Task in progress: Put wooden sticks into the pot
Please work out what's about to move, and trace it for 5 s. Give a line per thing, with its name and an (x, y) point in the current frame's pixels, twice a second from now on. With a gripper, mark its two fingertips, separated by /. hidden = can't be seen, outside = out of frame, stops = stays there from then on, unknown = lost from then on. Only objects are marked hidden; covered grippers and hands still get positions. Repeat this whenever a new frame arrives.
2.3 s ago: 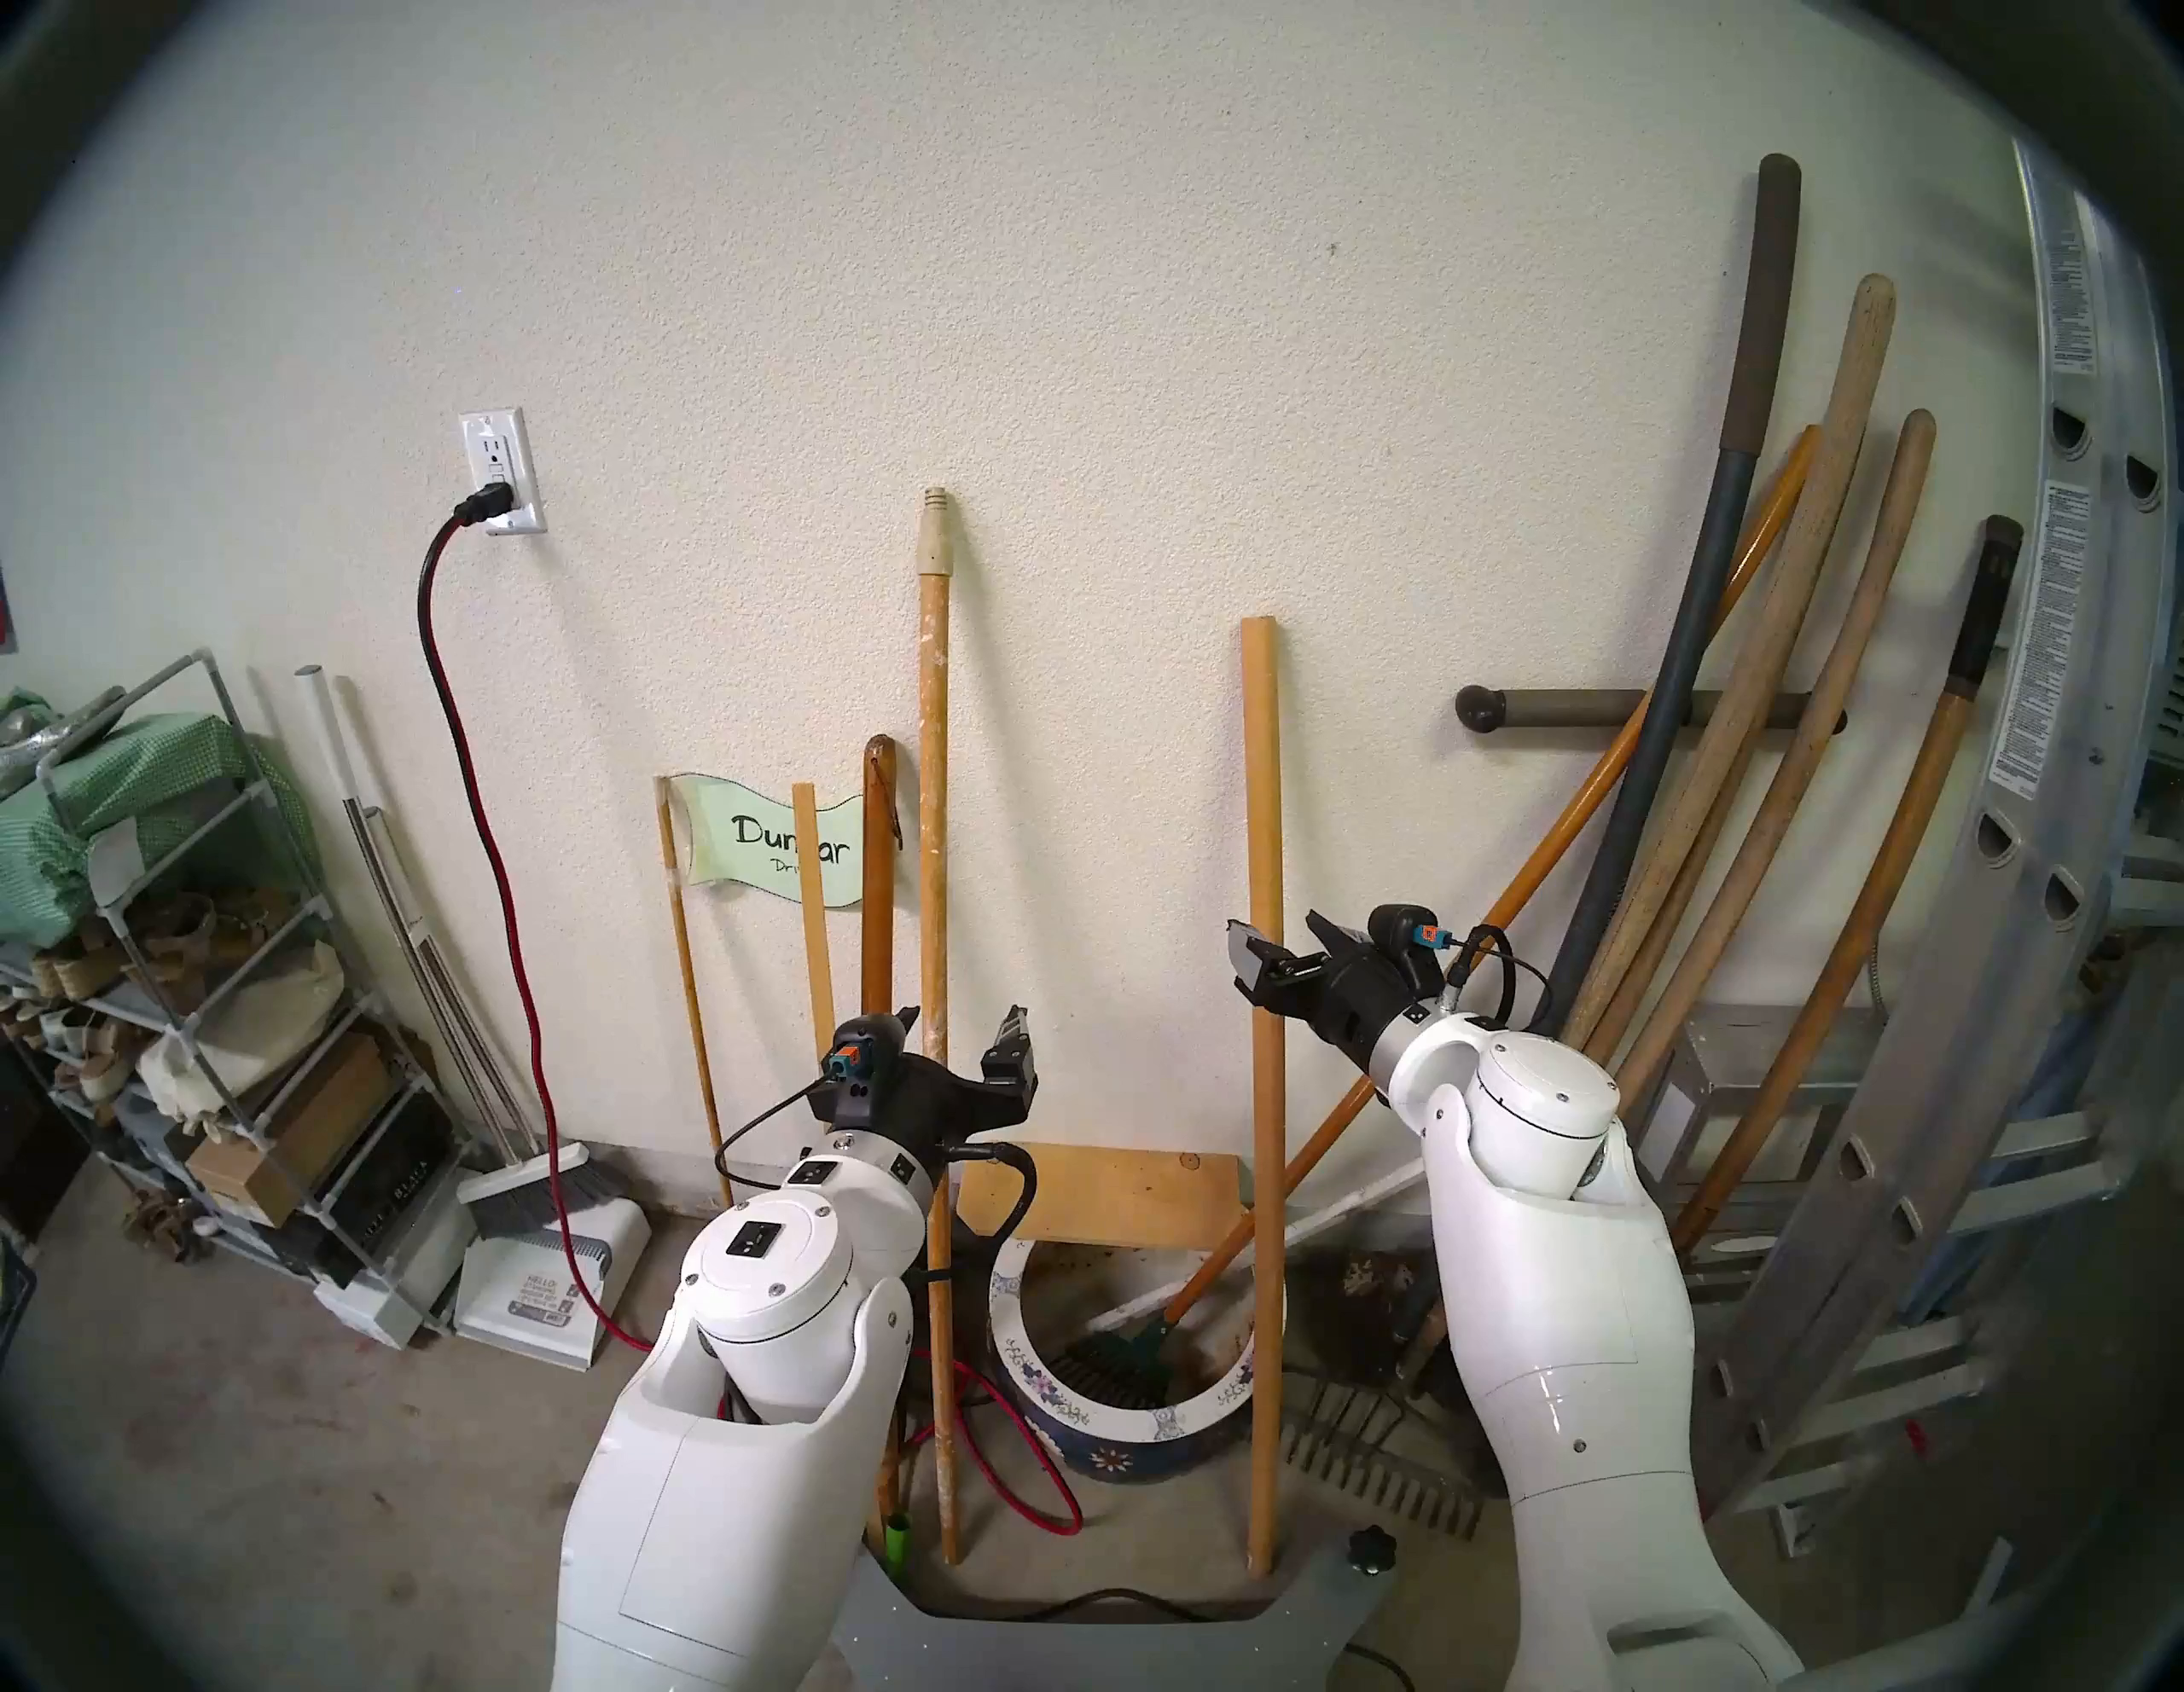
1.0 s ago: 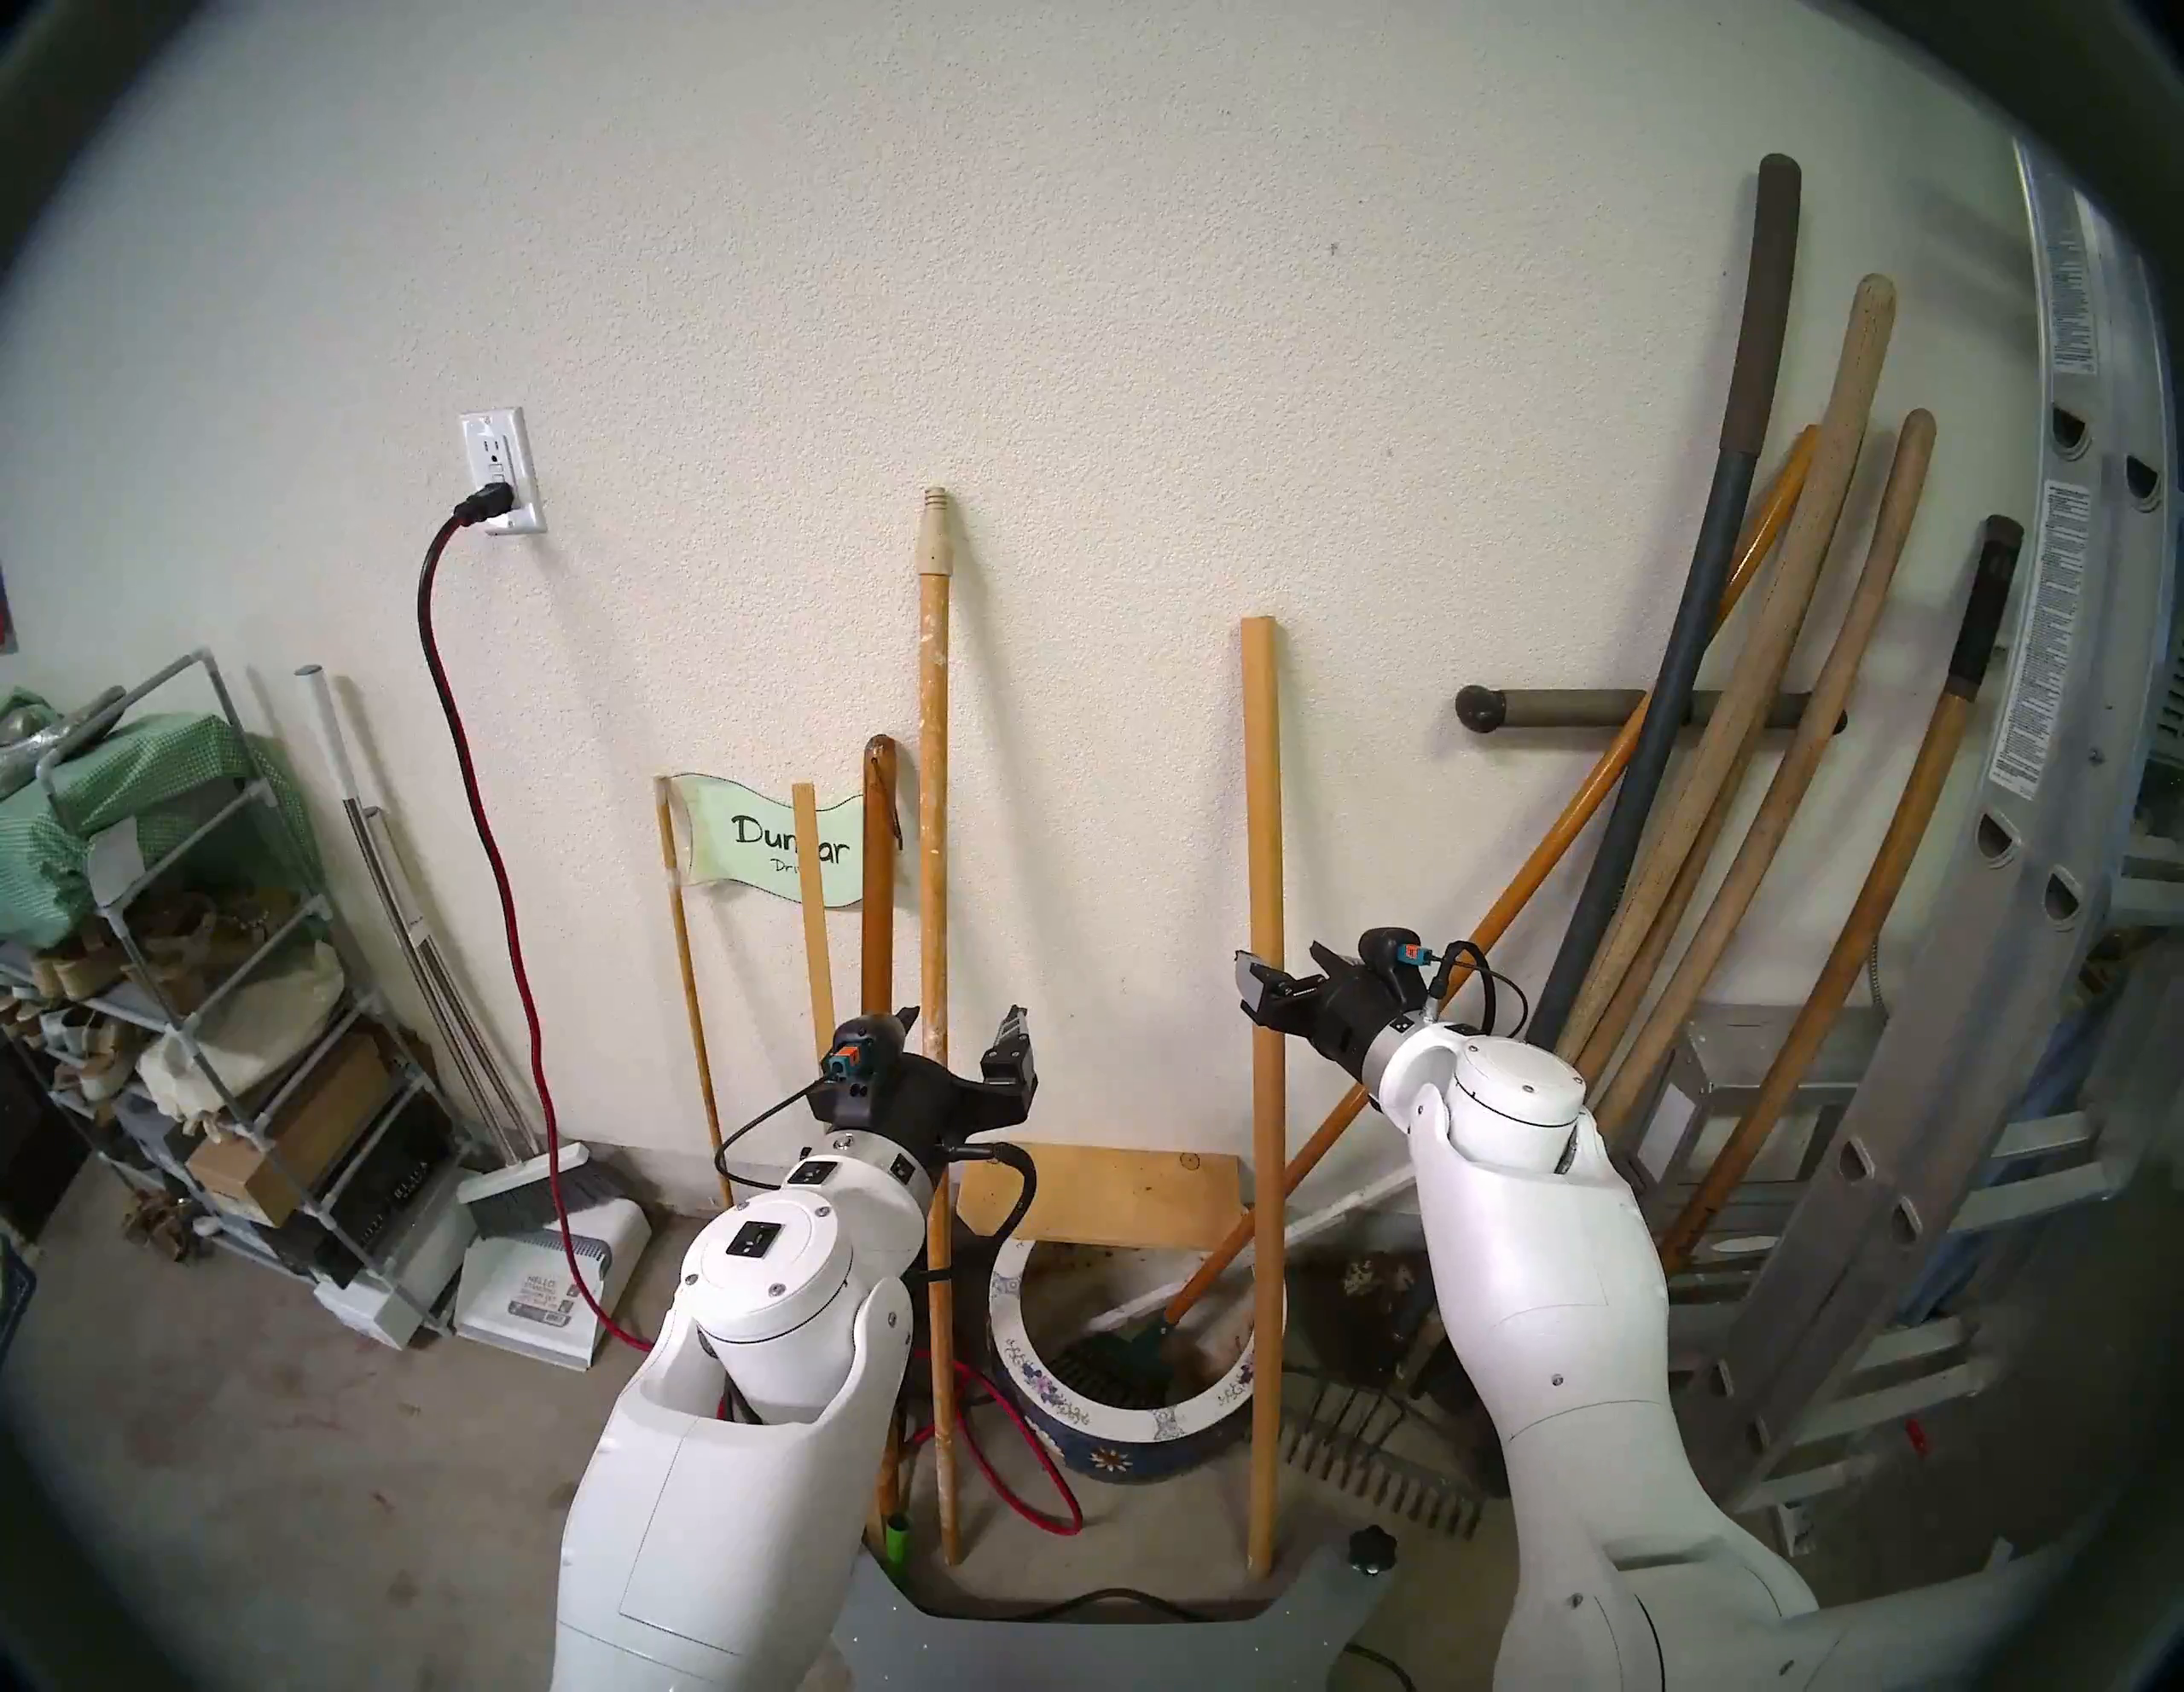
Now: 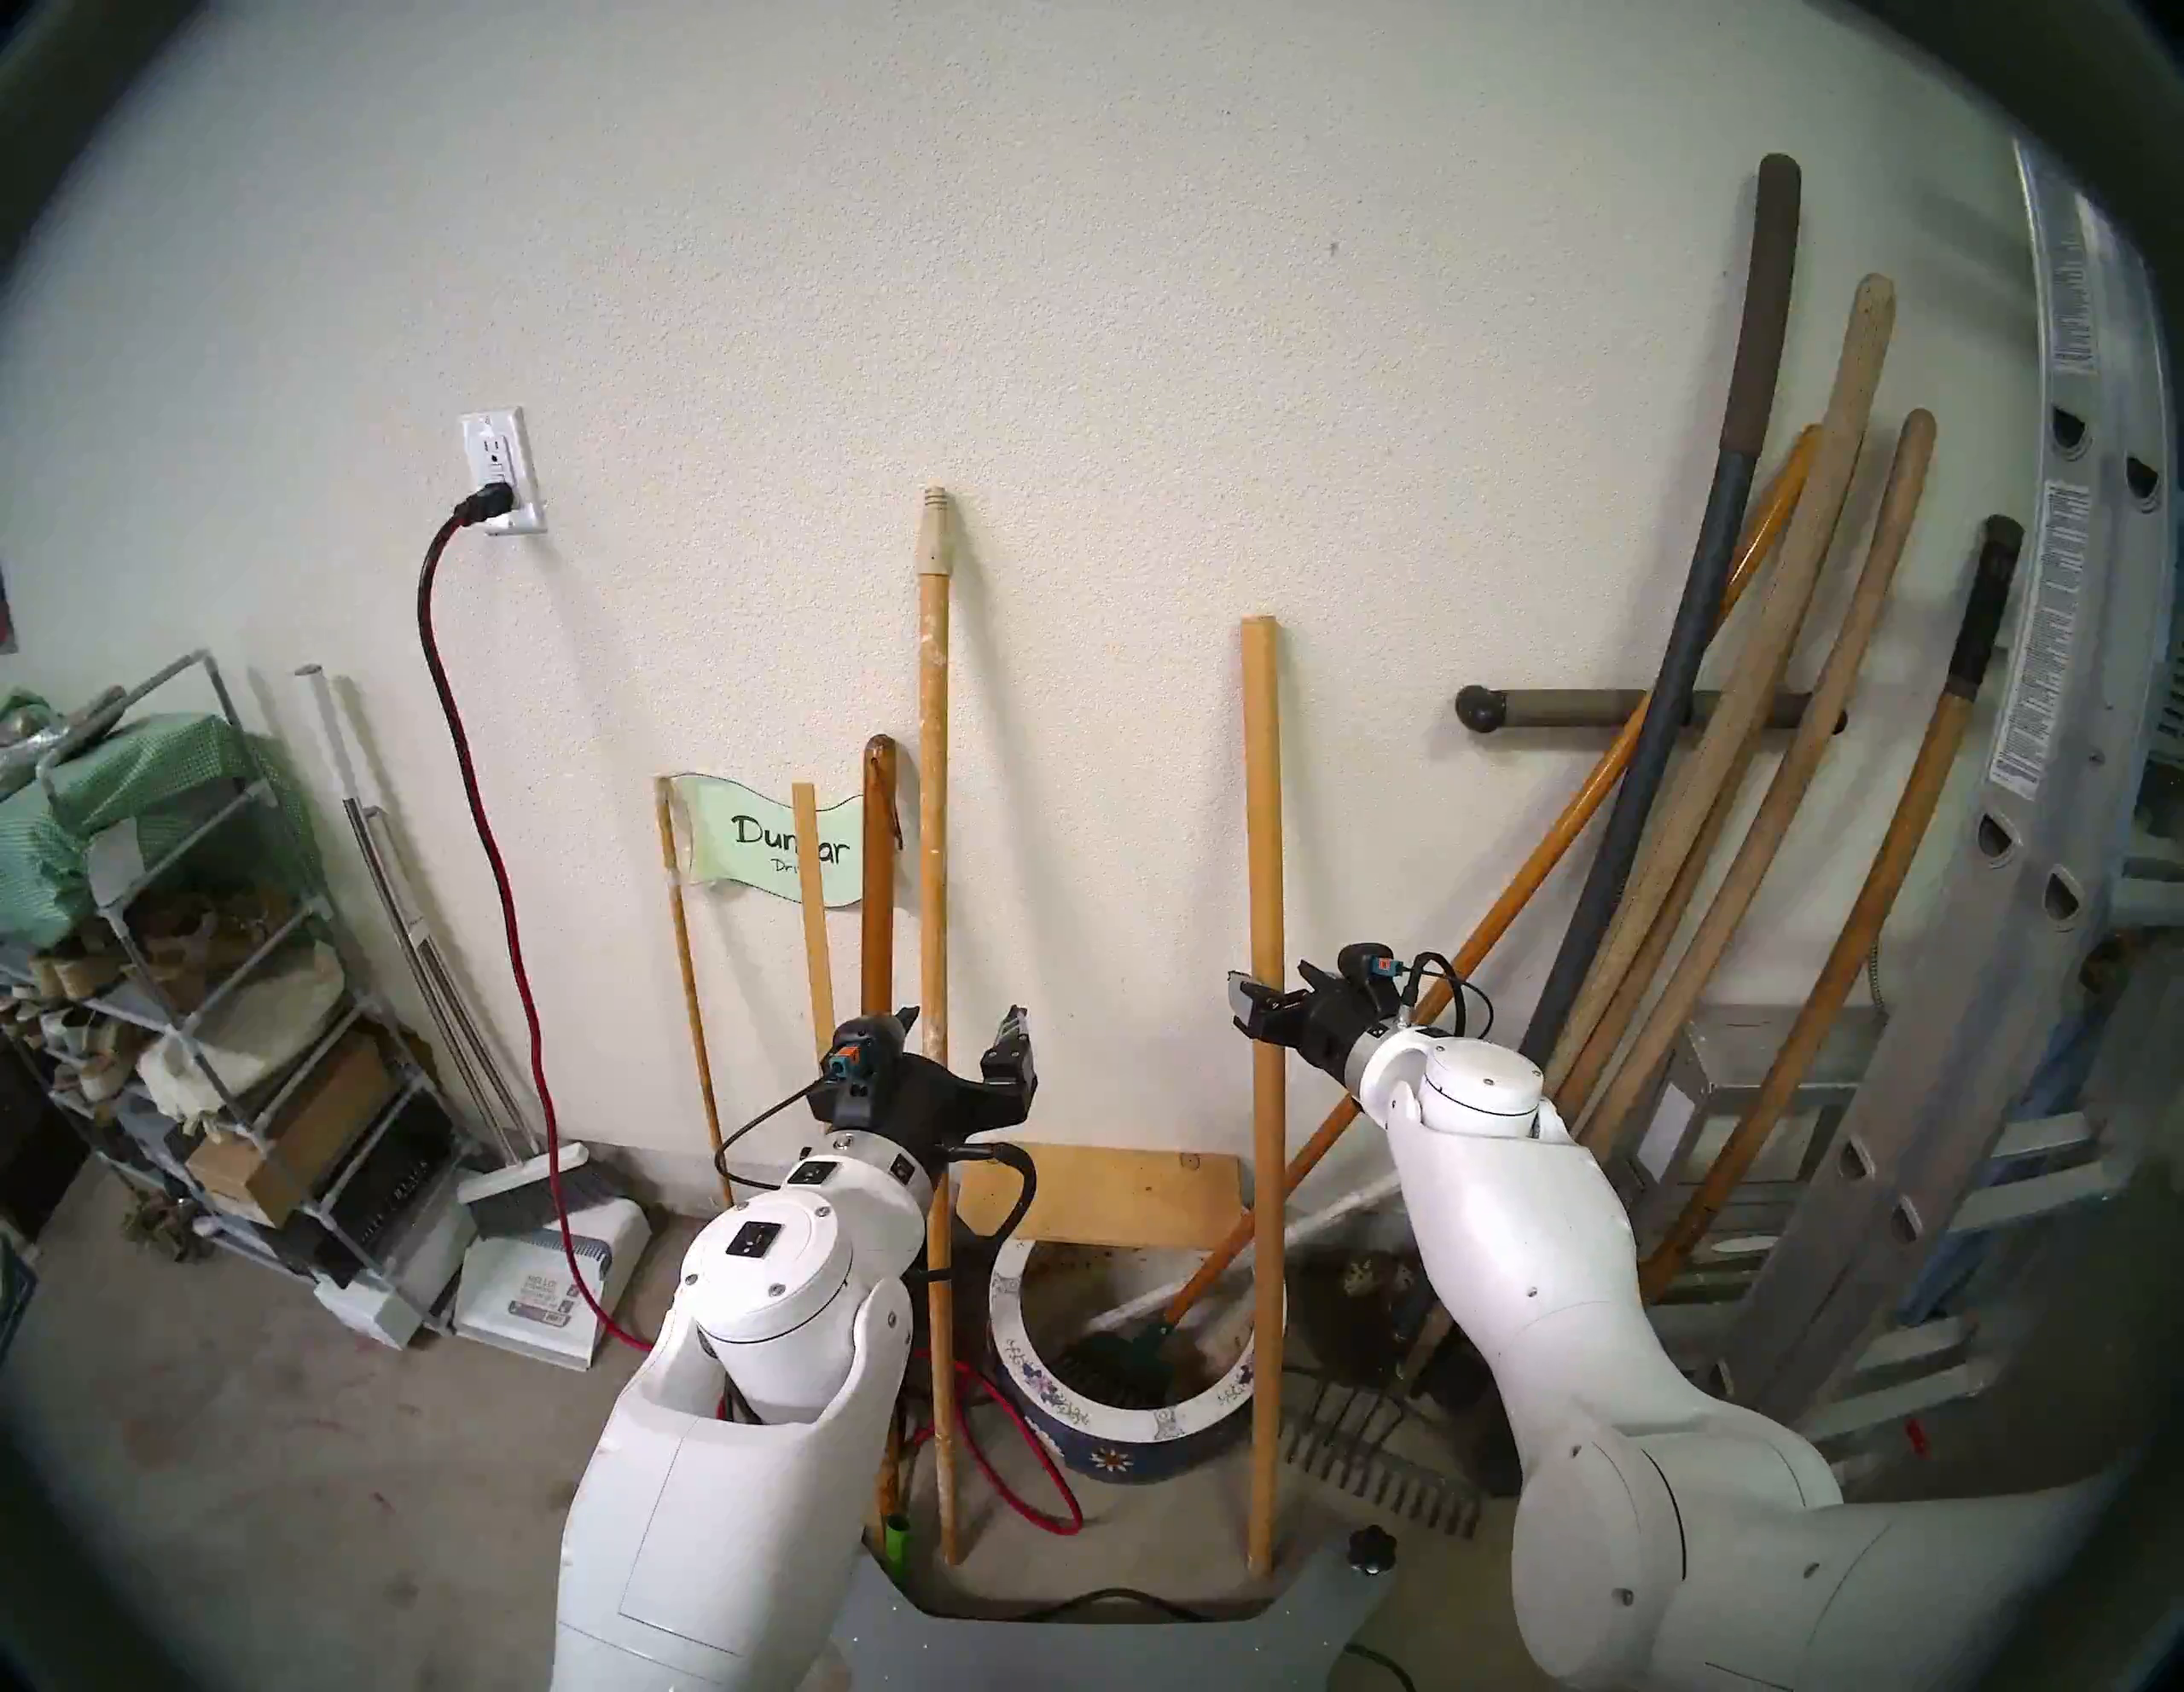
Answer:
thick plain wooden stick: (1266, 1088) (1266, 1088) (1266, 1088) (1275, 1040) (1288, 963) (1308, 897) (1324, 843) (1338, 788) (1359, 723) (1379, 666) (1372, 684)
robot's right gripper: (1296, 969)/(1228, 972) (1287, 969)/(1220, 971) (1251, 967)/(1235, 968) (1268, 930)/(1251, 931) (1264, 832)/(1247, 834) (1286, 772)/(1270, 773) (1310, 718)/(1293, 719) (1315, 665)/(1299, 665) (1346, 607)/(1329, 606) (1376, 557)/(1356, 556) (1365, 598)/(1346, 596)

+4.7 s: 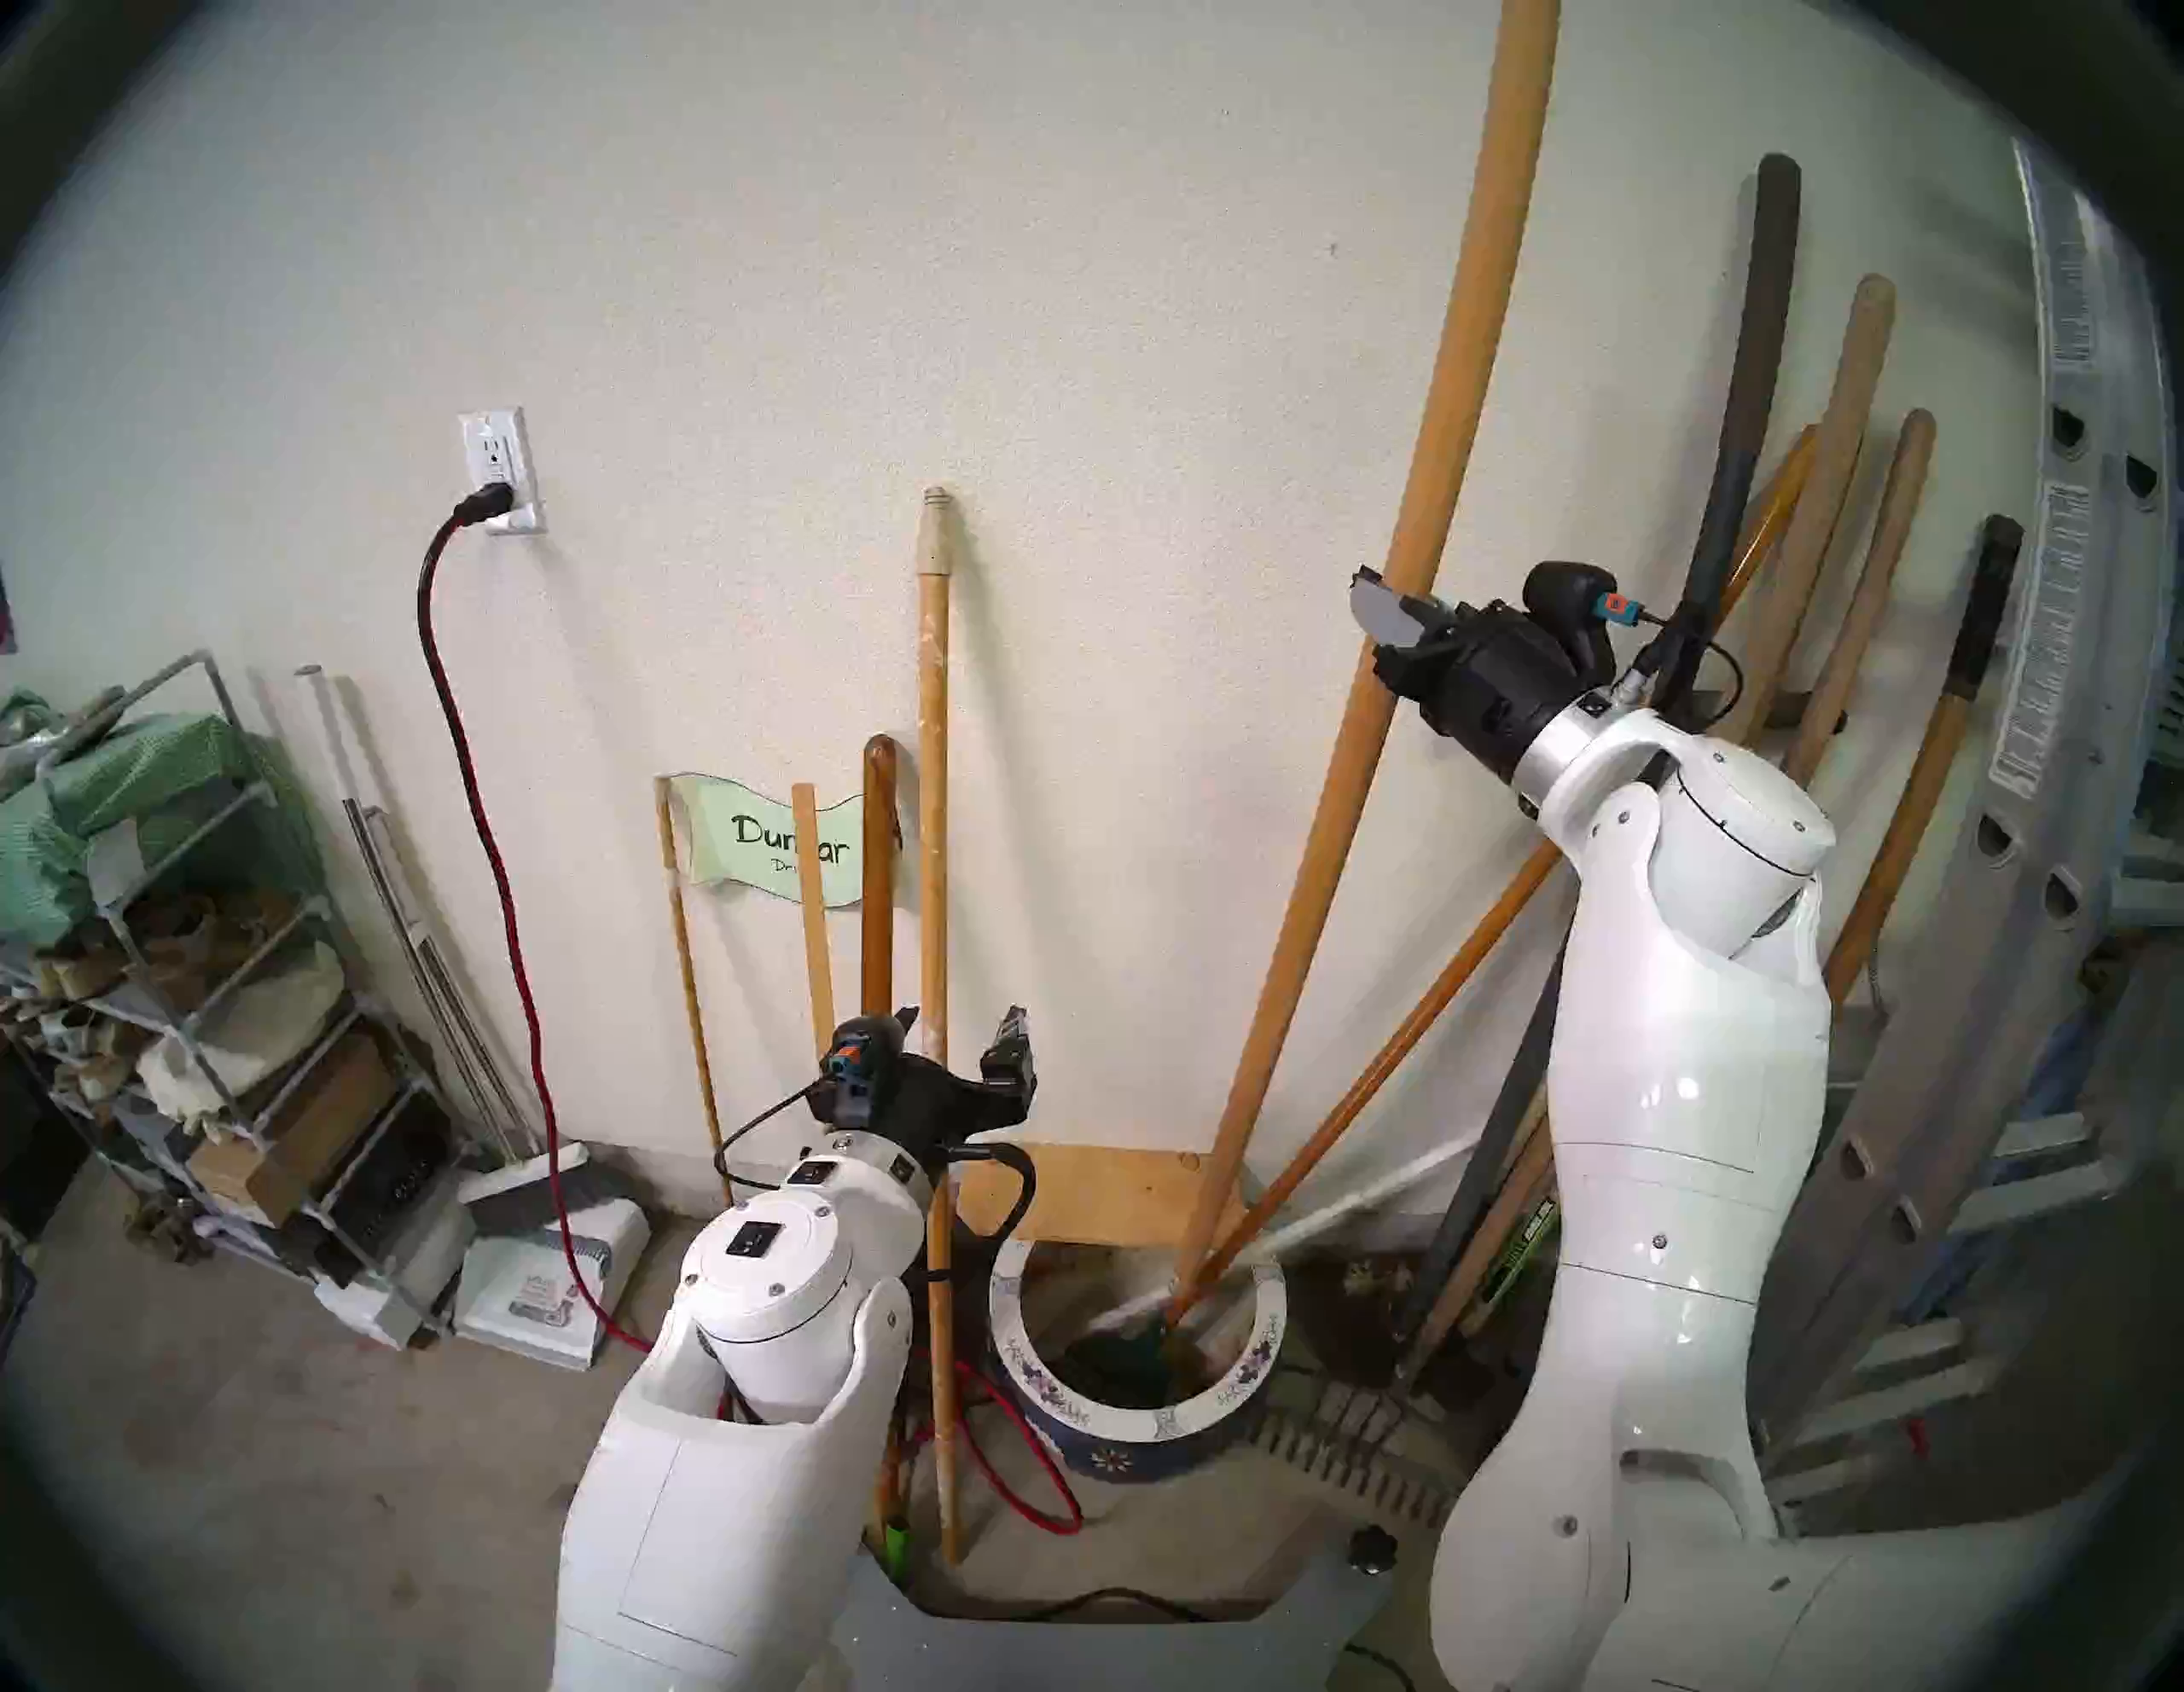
thick plain wooden stick: (1386, 648) (1363, 708) (1340, 769) (1317, 829) (1297, 858) (1277, 888) (1259, 911) (1249, 928) (1235, 952) (1222, 954) (1209, 957)
robot's right gripper: (1369, 575)/(1349, 573) (1372, 622)/(1354, 620) (1357, 662)/(1339, 660) (1315, 721)/(1298, 718) (1293, 767)/(1277, 764) (1271, 800)/(1256, 798) (1255, 824)/(1240, 822) (1240, 849)/(1225, 848) (1223, 888)/(1208, 887) (1206, 903)/(1191, 903) (1194, 895)/(1179, 896)

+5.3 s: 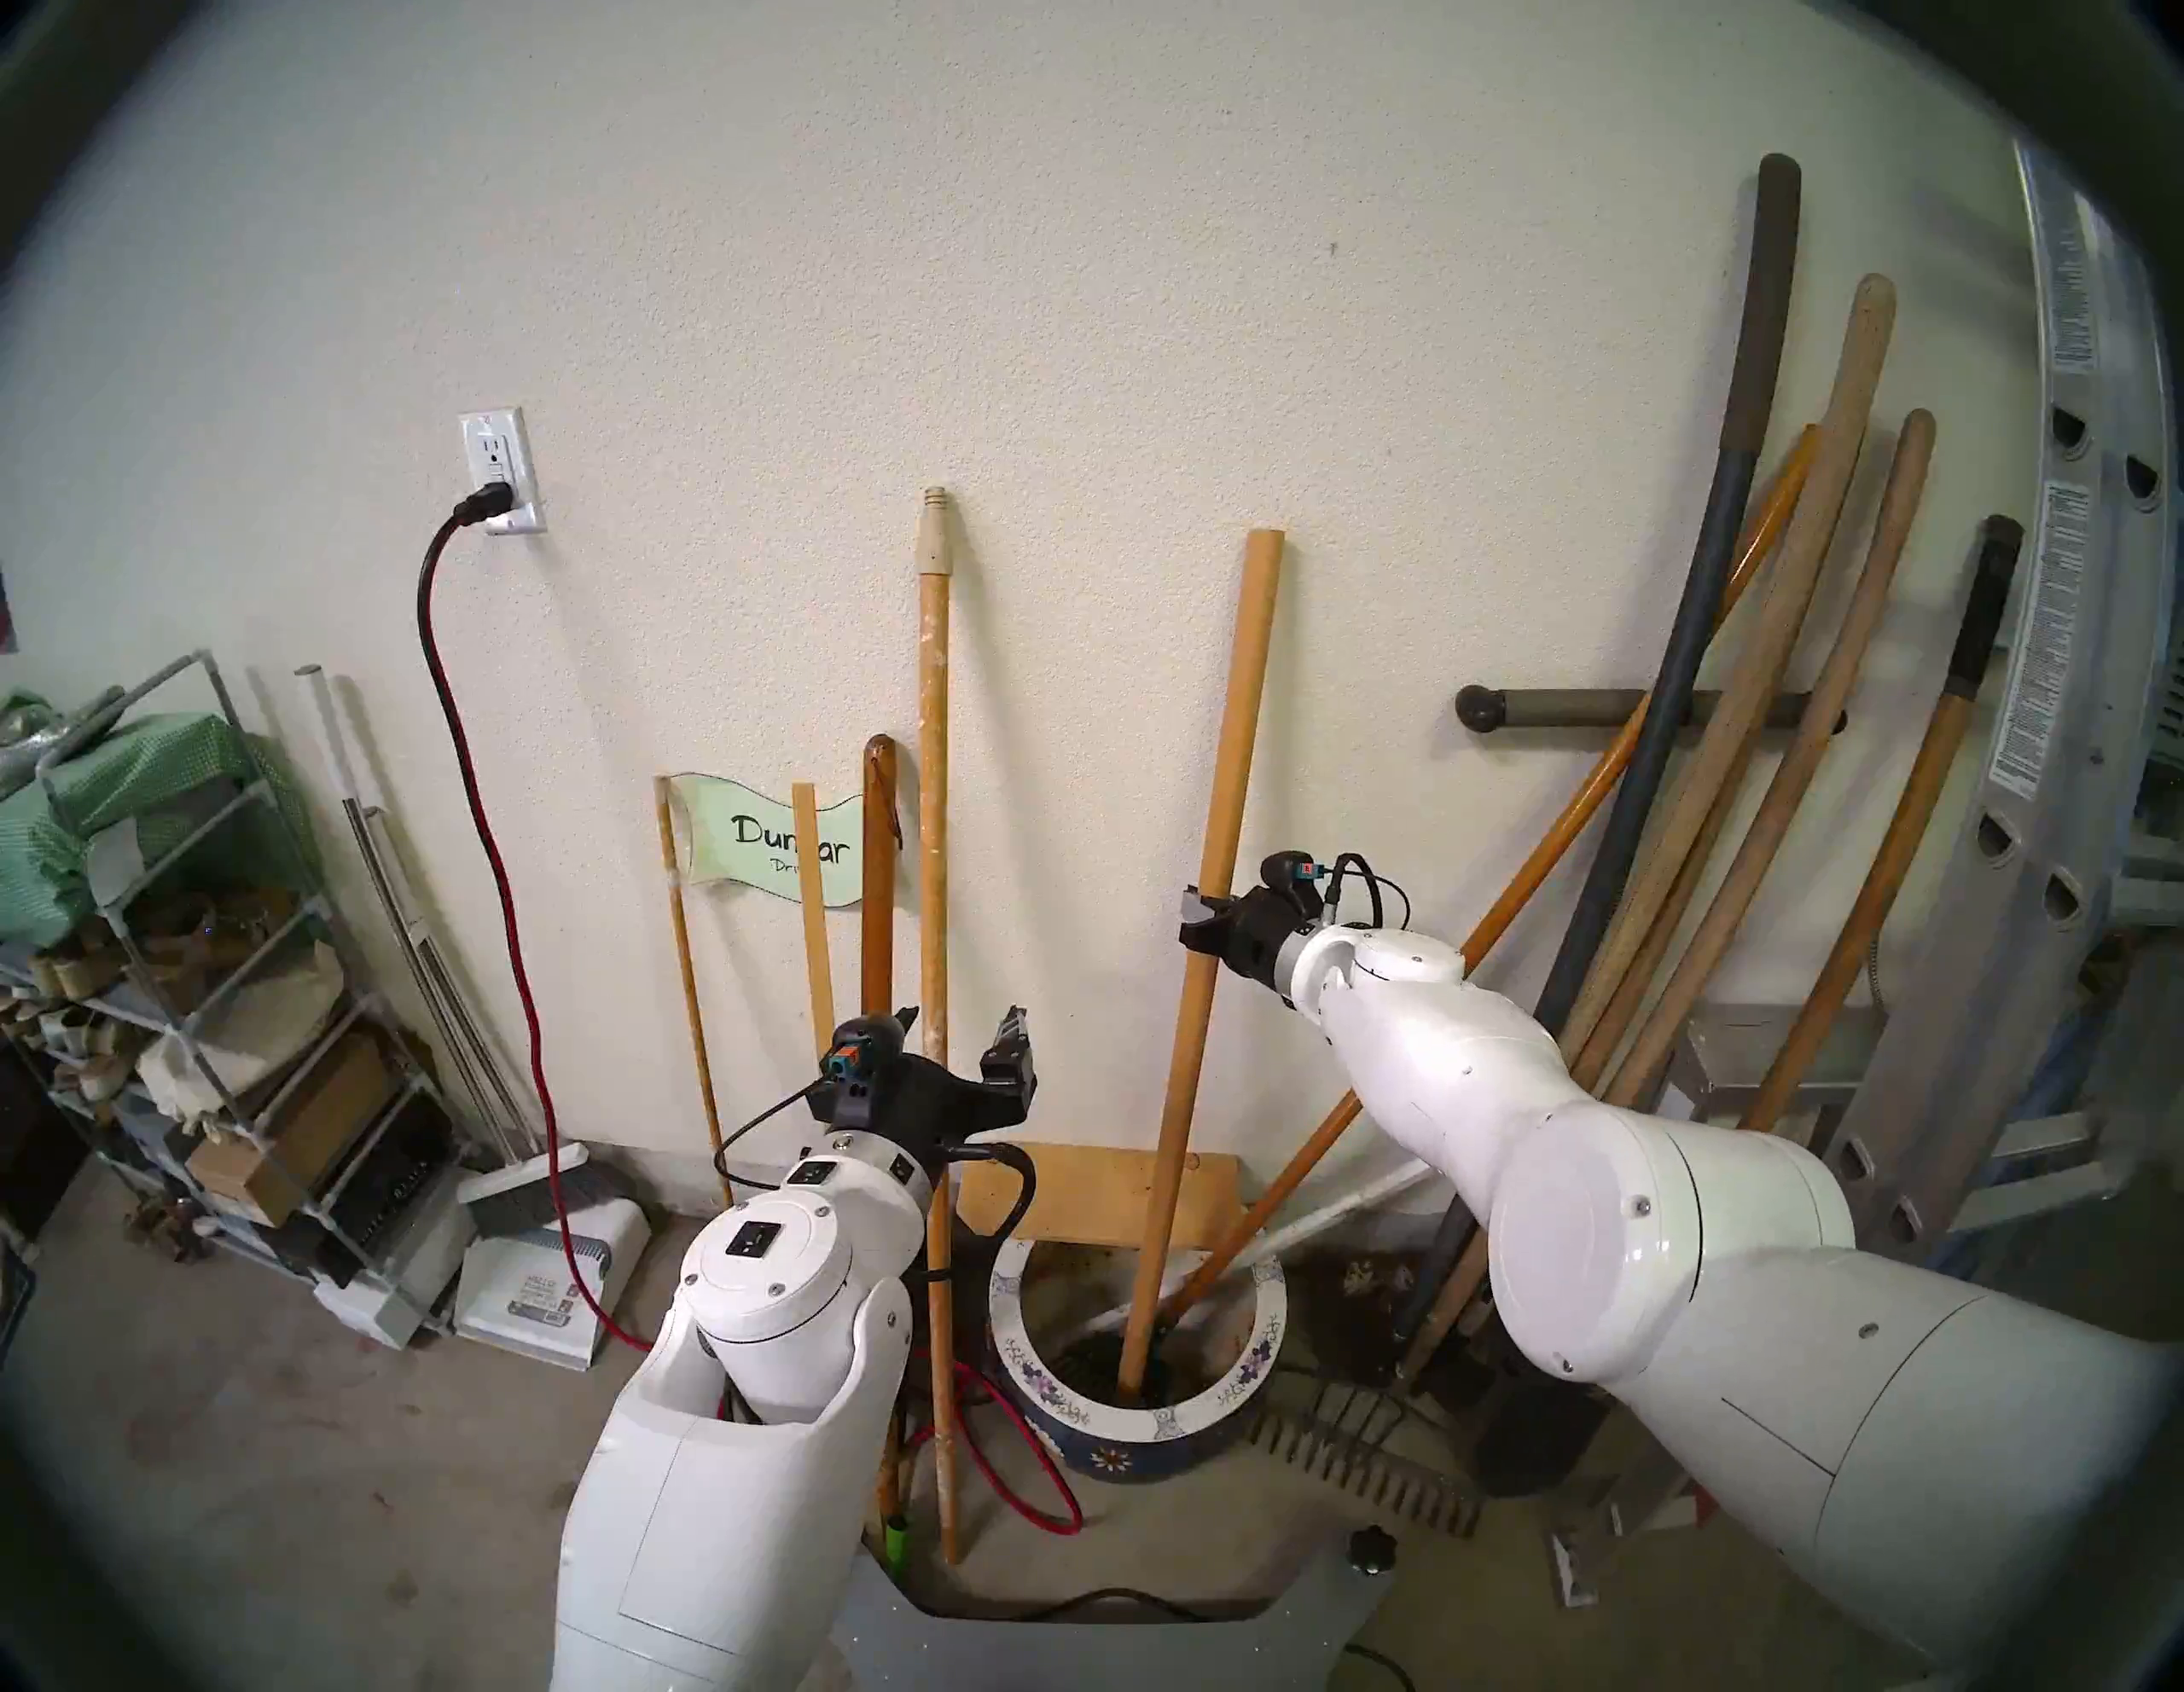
robot's right gripper: (1191, 893)/(1176, 893) (1191, 894)/(1176, 895) (1207, 898)/(1173, 897) (1222, 861)/(1162, 861) (1248, 799)/(1191, 803) (1306, 771)/(1249, 779) (1334, 762)/(1280, 773) (1303, 749)/(1251, 763) (1353, 749)/(1296, 765) (1438, 784)/(1374, 802) (1459, 850)/(1391, 864)

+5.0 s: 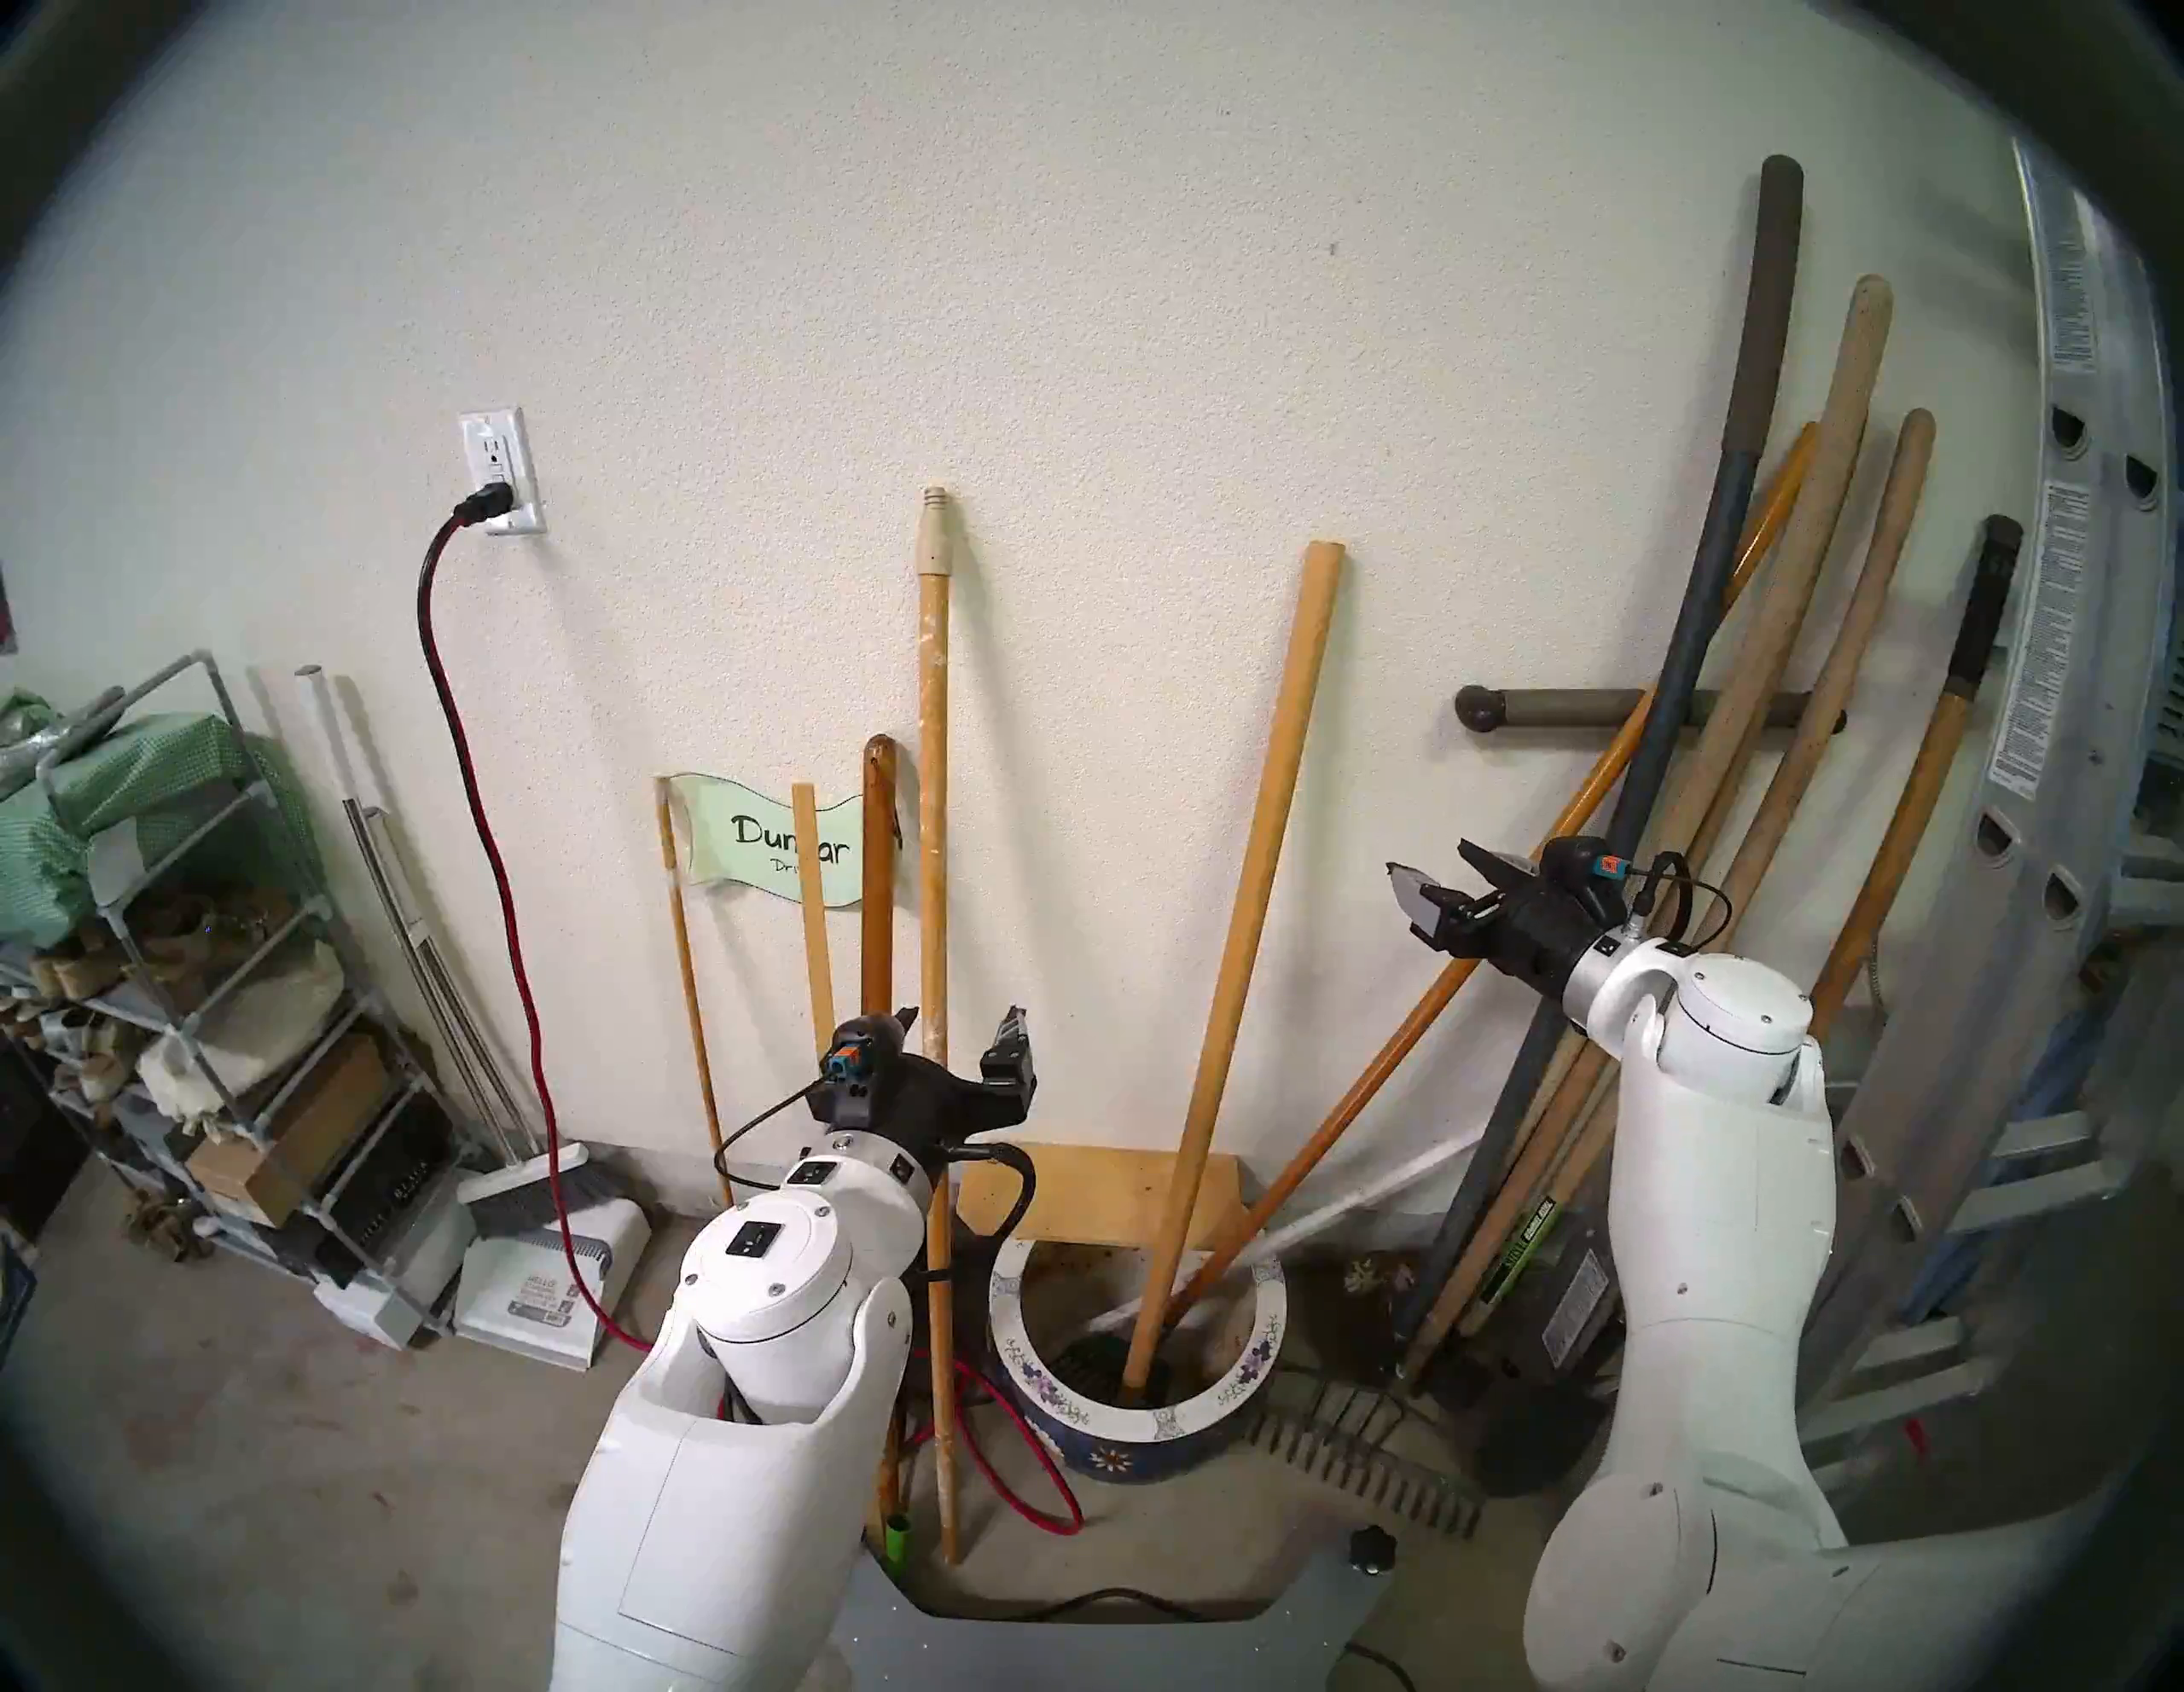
wooden stick with threaded tip: (935, 1020) (935, 1020) (935, 1020) (935, 1020) (935, 1020) (935, 1020) (935, 1020) (935, 1020) (935, 1020) (935, 1020) (939, 969)
robot's left gripper: (915, 1008)/(1013, 1005) (915, 1008)/(1013, 1005) (906, 1005)/(1007, 1005) (858, 998)/(956, 996) (838, 1005)/(929, 1001) (839, 985)/(923, 984) (866, 973)/(943, 977) (892, 949)/(966, 957) (919, 957)/(991, 967) (949, 958)/(967, 959) (964, 940)/(981, 942)

